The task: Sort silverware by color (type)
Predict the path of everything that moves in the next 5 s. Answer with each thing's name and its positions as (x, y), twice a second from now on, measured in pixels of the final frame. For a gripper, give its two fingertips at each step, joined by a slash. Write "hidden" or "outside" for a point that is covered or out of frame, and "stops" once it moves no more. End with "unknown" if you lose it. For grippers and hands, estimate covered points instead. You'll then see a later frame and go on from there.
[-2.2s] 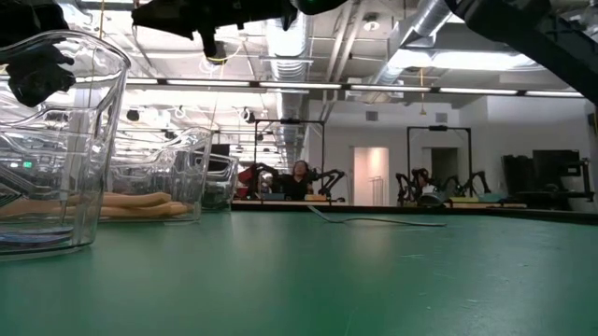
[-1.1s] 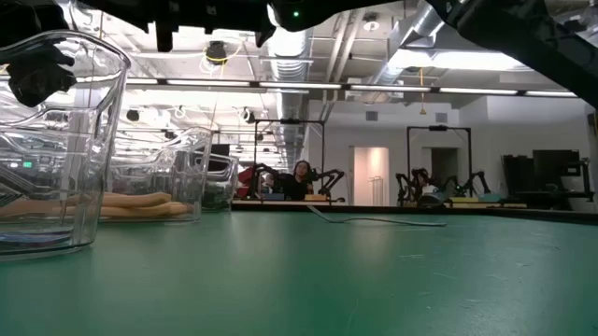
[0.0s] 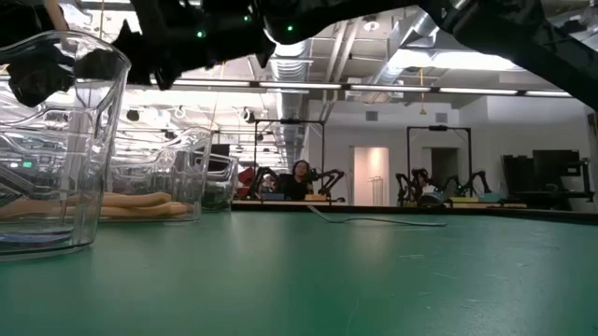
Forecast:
wooden-handled utensil: (64, 32) (58, 43) (52, 58) (50, 68) (50, 83) (49, 99) (50, 107) (52, 119) (49, 152) (46, 185) (45, 204)
robot's right gripper: (76, 62)/(77, 63) (85, 88)/(85, 88) (78, 116)/(79, 116) (91, 128)/(91, 128) (96, 136)/(96, 135) (101, 159)/(101, 159) (115, 170)/(115, 169) (115, 167)/(115, 164) (111, 163)/(113, 156) (119, 118)/(125, 115) (166, 18)/(172, 22)

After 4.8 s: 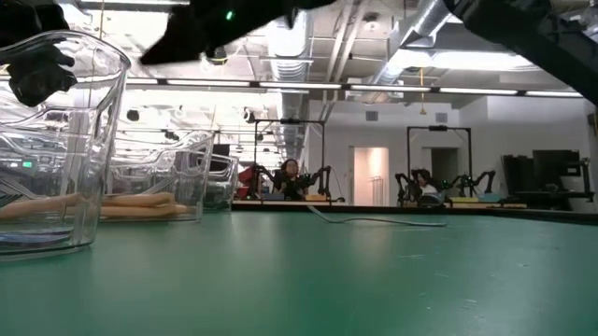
robot's right gripper: (141, 66)/(147, 67) outside outside outside outside/(469, 6) (449, 91)/(455, 95) (410, 148)/(416, 150) (388, 190)/(398, 191) (368, 206)/(378, 206) (367, 202)/(375, 202) (376, 212)/(383, 211)

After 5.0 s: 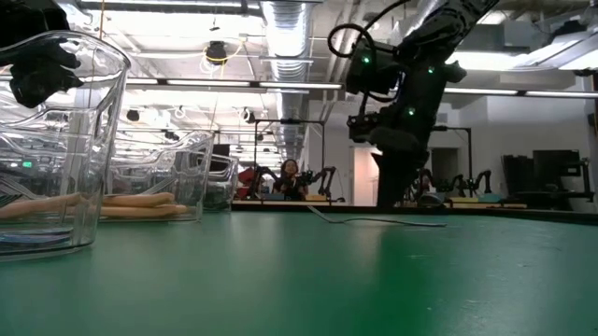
silver metal fork: (374, 219) (374, 219) (374, 219) (374, 219) (374, 219) (376, 219) (377, 219) (335, 200) (275, 150) hidden hidden
robot's right gripper: (376, 212)/(383, 211) (379, 225)/(385, 223) (378, 230)/(385, 227) (367, 218)/(374, 218) (356, 228)/(360, 226) (373, 241)/(375, 239) (368, 236)/(368, 236) (310, 198)/(310, 198) (263, 149)/(263, 149) (204, 58)/(204, 58) outside

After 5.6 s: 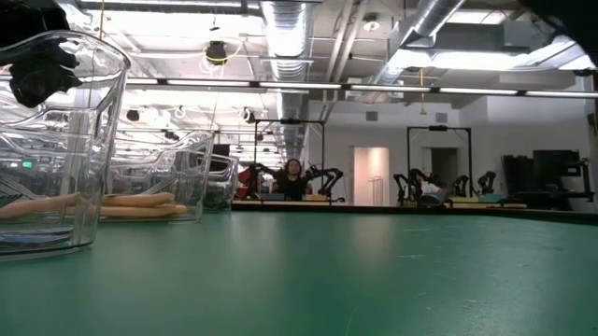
silver metal fork: hidden hidden hidden (9, 71) (13, 85) (19, 107) (12, 197) stops

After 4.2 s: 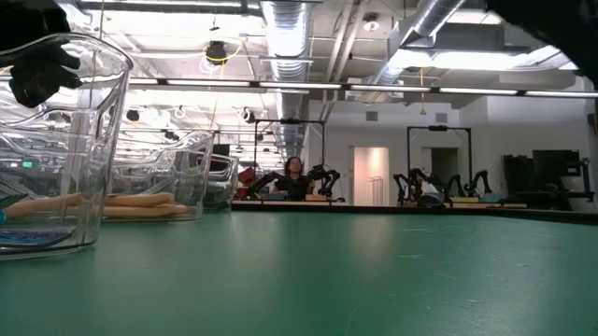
robot's left gripper: (82, 83)/(78, 68) (82, 84)/(78, 68) (77, 75)/(72, 57) (108, 28)/(101, 10) (111, 22)/(103, 5) (108, 16)/outside (108, 8)/outside (108, 3)/outside (111, 8)/outside (120, 30)/(115, 15) (138, 49)/(126, 30)
robot's right gripper: outside outside outside outside outside outside outside outside outside (483, 7)/(478, 16) (482, 11)/(477, 19)

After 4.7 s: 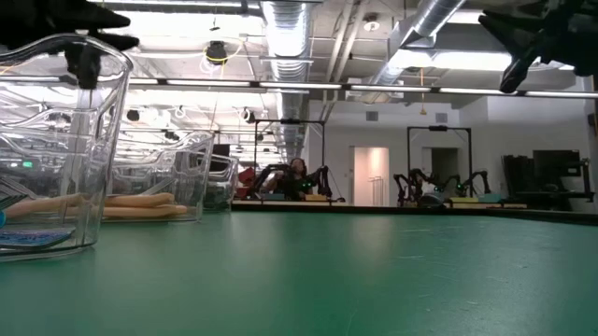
robot's left gripper: (136, 40)/(128, 23) (124, 35)/(106, 15) (124, 51)/(107, 33) stops
robot's right gripper: (482, 9)/(477, 18) (484, 12)/(479, 20) (468, 76)/(465, 82) (467, 89)/(464, 95) stops

